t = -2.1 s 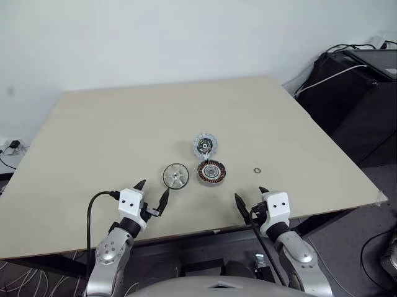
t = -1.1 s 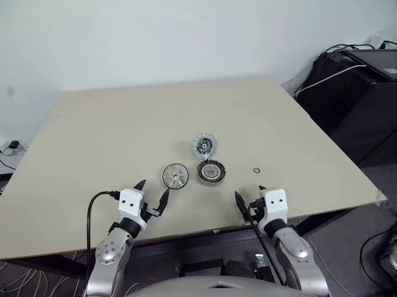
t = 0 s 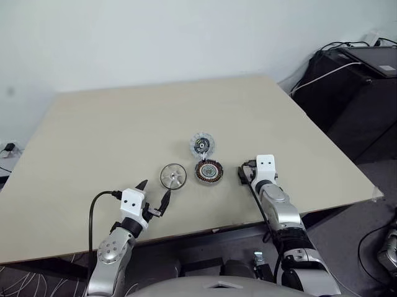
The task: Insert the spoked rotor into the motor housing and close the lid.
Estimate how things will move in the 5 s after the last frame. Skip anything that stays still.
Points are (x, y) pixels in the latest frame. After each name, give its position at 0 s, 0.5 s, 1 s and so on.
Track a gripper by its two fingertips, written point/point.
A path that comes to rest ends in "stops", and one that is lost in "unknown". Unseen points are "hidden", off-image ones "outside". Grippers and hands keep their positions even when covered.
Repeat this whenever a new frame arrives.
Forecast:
right gripper: (239, 168)/(259, 168) (247, 169)/(255, 168) (250, 170)/(254, 169) (215, 165)/(219, 164) (202, 168)/(205, 167) stops

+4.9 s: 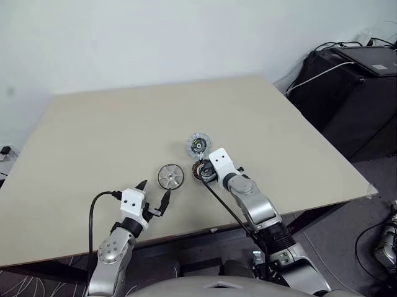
left gripper: (147, 180)/(170, 189) (146, 181)/(169, 189) (146, 181)/(169, 189) (146, 181)/(169, 189) (146, 181)/(169, 189) (146, 181)/(169, 189) (146, 181)/(169, 189) (133, 181)/(157, 182) (142, 180)/(163, 179) (143, 177)/(161, 174) (154, 176)/(169, 172)
right gripper: (205, 170)/(208, 168) (200, 170)/(204, 168) (205, 170)/(208, 168) (208, 171)/(210, 170) (204, 169)/(207, 167) (202, 169)/(205, 167) (207, 170)/(209, 168) (206, 168)/(208, 166) (202, 179)/(203, 178) (202, 185)/(204, 183) (202, 186)/(204, 184)

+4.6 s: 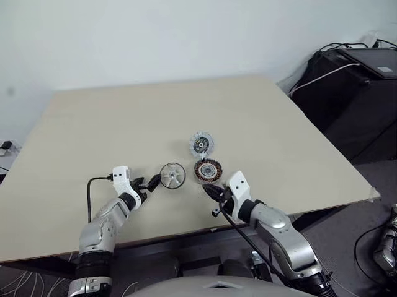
spoked rotor: (172, 176) (174, 174) (175, 173) (174, 173) (167, 169) (187, 166) (206, 163) (215, 162) (212, 165) (208, 170) (208, 170)
left gripper: (144, 177)/(161, 174) (157, 176)/(171, 172) (168, 176)/(177, 170) (166, 175)/(169, 169) (156, 170)/(158, 165) (176, 166)/(178, 161) (195, 162)/(197, 158) (205, 160)/(207, 156) (202, 162)/(205, 157) (202, 160)/(206, 153) (182, 165)/(186, 163)

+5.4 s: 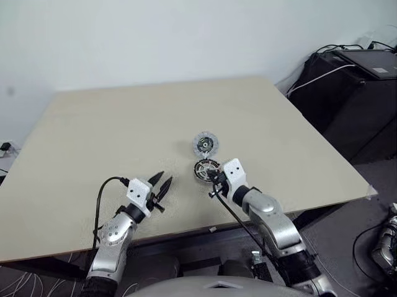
spoked rotor: (207, 170) (206, 170) (205, 170) (205, 170) (206, 170) (207, 169) (210, 176) (202, 184) (194, 179) stops
motor housing with copper coils: (207, 172) (206, 172) (205, 171) (205, 171) (206, 171) (207, 171) (210, 178) (202, 186) (194, 181) stops
round gray motor lid: (205, 144) (203, 144) (202, 144) (203, 144) (203, 144) (208, 144) (216, 149) (215, 159) stops
left gripper: (164, 171)/(172, 176) (176, 192)/(179, 193) (177, 192)/(179, 193) (181, 189)/(182, 190) (181, 189)/(182, 190) (181, 189)/(184, 190) (182, 188)/(184, 189) (182, 189)/(184, 191) (180, 191)/(182, 192) stops
right gripper: (207, 173)/(208, 171) (203, 163)/(205, 161) (204, 169)/(207, 167) (203, 170)/(205, 168) (208, 174)/(209, 171) (207, 173)/(208, 169) (210, 184)/(212, 178) (198, 196)/(204, 185) (184, 188)/(192, 174) (185, 183)/(190, 169) (201, 192)/(204, 178)

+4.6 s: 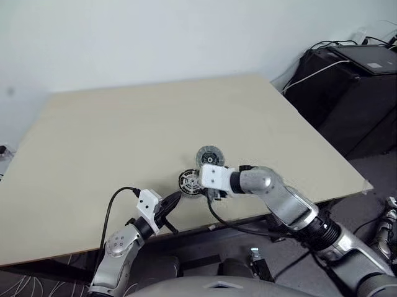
round gray motor lid: (210, 159) (213, 160) (215, 161) (218, 165) (220, 177) (222, 174) (218, 170) (213, 168) (212, 171) (213, 170) (207, 171)
right gripper: (201, 192)/(203, 178) (201, 192)/(204, 178) (201, 192)/(204, 177) (200, 193)/(204, 178) (197, 199)/(202, 182) (190, 194)/(196, 178) (182, 189)/(191, 172) (173, 179)/(183, 163) (188, 150)/(191, 144) (234, 181)/(236, 169) (215, 171)/(218, 165)

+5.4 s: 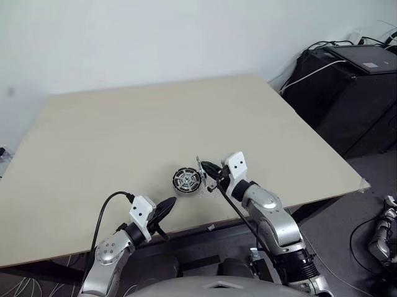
round gray motor lid: (202, 171) (189, 175) (184, 180) stops
left gripper: (174, 197)/(176, 198) (174, 196)/(176, 197) (173, 197)/(176, 198) (174, 196)/(176, 197) (175, 196)/(177, 197) (176, 198)/(178, 199) (176, 198)/(177, 199) (175, 198)/(177, 199) (175, 198)/(177, 199) (167, 188)/(169, 189) (154, 172)/(158, 173)
right gripper: (200, 163)/(203, 161) (184, 171)/(187, 168) (176, 177)/(178, 174) (170, 174)/(175, 167) (173, 184)/(184, 167) (177, 186)/(188, 169) (177, 185)/(188, 168) stops

